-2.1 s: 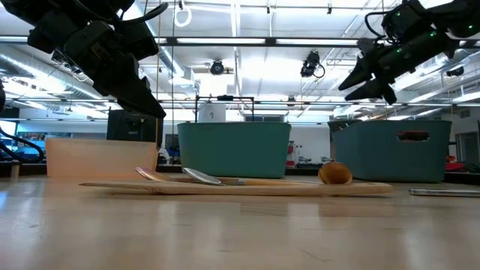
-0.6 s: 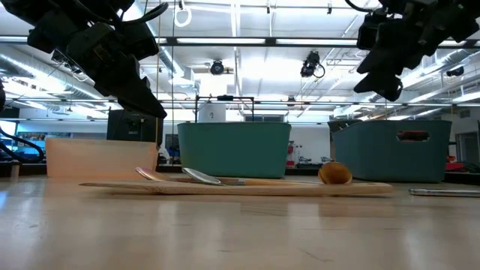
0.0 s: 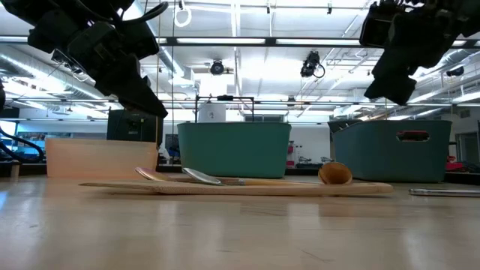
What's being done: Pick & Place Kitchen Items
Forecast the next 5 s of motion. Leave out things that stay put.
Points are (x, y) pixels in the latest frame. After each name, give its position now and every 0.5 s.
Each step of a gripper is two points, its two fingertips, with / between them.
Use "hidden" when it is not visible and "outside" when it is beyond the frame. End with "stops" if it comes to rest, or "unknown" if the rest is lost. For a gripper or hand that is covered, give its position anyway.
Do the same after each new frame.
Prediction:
gold spoon with green handle: (345, 179) (345, 179) (345, 179) (345, 179) (345, 179) (345, 179) (345, 179) (345, 180) (345, 176) (346, 159) (347, 141)
long wooden spatula: (236, 189) (236, 189) (236, 189) (236, 189) (236, 189) (236, 189) (235, 189) (234, 189) (234, 189) (240, 190) (246, 190)
robot's left gripper: (165, 116)/(162, 111) (172, 108)/(169, 102) (174, 104)/(172, 98) stops
robot's right gripper: (373, 76)/(367, 98) (385, 66)/(372, 92) (388, 69)/(372, 97) (352, 101)/(341, 112) (348, 153)/(340, 153) (346, 154)/(341, 153) (347, 167)/(342, 164) (338, 176)/(335, 172) (333, 178)/(332, 175) (332, 176)/(332, 176) (320, 154)/(320, 154)

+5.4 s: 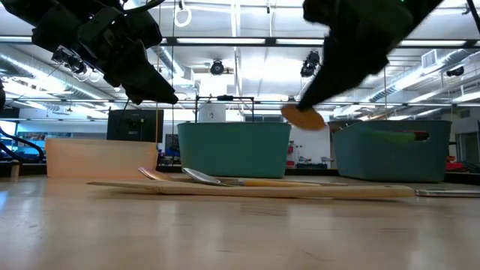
gold spoon with green handle: (348, 127) (306, 88) (263, 48) (241, 18) (233, 6) (230, 2) stops
robot's left gripper: (176, 102)/(173, 96) (177, 101)/(174, 95) (185, 88)/(182, 81) (201, 51)/(198, 42) (208, 5)/outside (209, 5)/outside outside (233, 8)/outside outside outside outside
robot's right gripper: (297, 108)/(297, 108) (251, 34)/(251, 34) outside outside outside outside stops

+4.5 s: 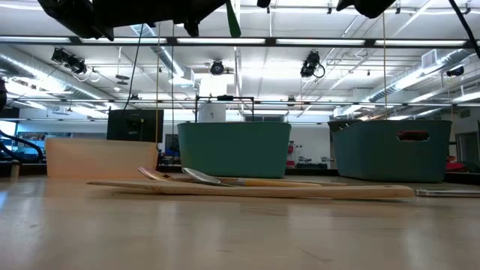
gold spoon with green handle: (228, 2) (228, 2) (229, 2) (216, 16) (185, 30) (146, 49) (119, 70) (112, 86) (109, 111) (110, 123) (112, 134)
robot's left gripper: outside outside outside (224, 18)/(224, 18) (192, 34)/(192, 34) (150, 56)/(150, 56) (125, 78)/(125, 78) (117, 93)/(117, 93) (113, 115)/(113, 115) (113, 131)/(113, 131) (109, 144)/(110, 144)

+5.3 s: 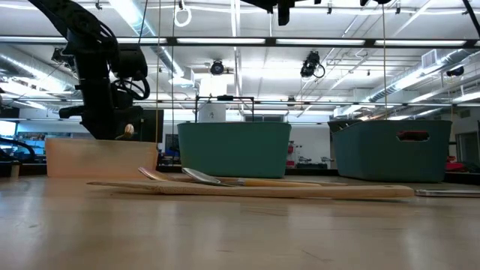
robot's left gripper: (109, 148)/(110, 148) (109, 147)/(113, 148) (110, 148)/(114, 148) (140, 117)/(143, 116) (158, 98)/(159, 96) (160, 91)/(160, 88) (161, 85)/(160, 82) stops
robot's right gripper: outside outside outside/(230, 2) (234, 26)/(235, 29) (234, 46)/(235, 48) (222, 88)/(223, 90) (205, 121)/(206, 124) (200, 162)/(201, 163) (204, 168)/(206, 168) (203, 167)/(207, 167) (205, 176)/(209, 175)

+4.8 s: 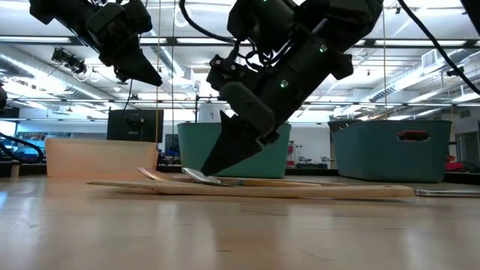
gold fork with blue handle: (213, 180) (213, 180) (213, 180) (213, 180) (213, 180) (213, 180) (213, 180) (212, 180) (214, 171) (222, 140) (229, 105)
robot's right gripper: (204, 171)/(208, 170) (206, 177)/(210, 176) (205, 177)/(209, 177) (195, 189)/(200, 188) (202, 196)/(206, 194) (208, 201)/(212, 199) (216, 204)/(217, 204) (206, 191)/(206, 191) (203, 176)/(203, 176) (210, 144)/(211, 144) (224, 97)/(225, 98)

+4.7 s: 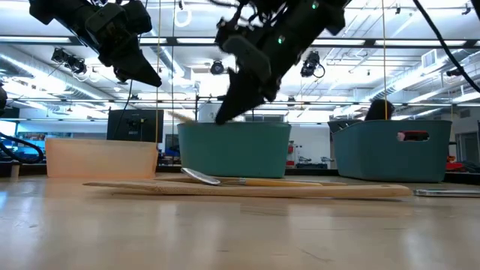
gold fork with blue handle: (227, 123) (231, 93) (225, 64) (211, 39) (205, 17) (202, 5) stops
robot's left gripper: (160, 85)/(159, 82) (161, 83)/(161, 80) (171, 72)/(171, 69) (185, 48)/(185, 44) (191, 28)/(191, 24) (194, 15)/(193, 10) (196, 10)/outside (208, 8)/outside (218, 9)/outside (220, 6)/outside (220, 2)/(220, 2)
robot's right gripper: (218, 122)/(219, 122) (225, 87)/(225, 87) (214, 64)/(214, 64) (199, 33)/(200, 34) (192, 6)/(193, 8) outside outside stops

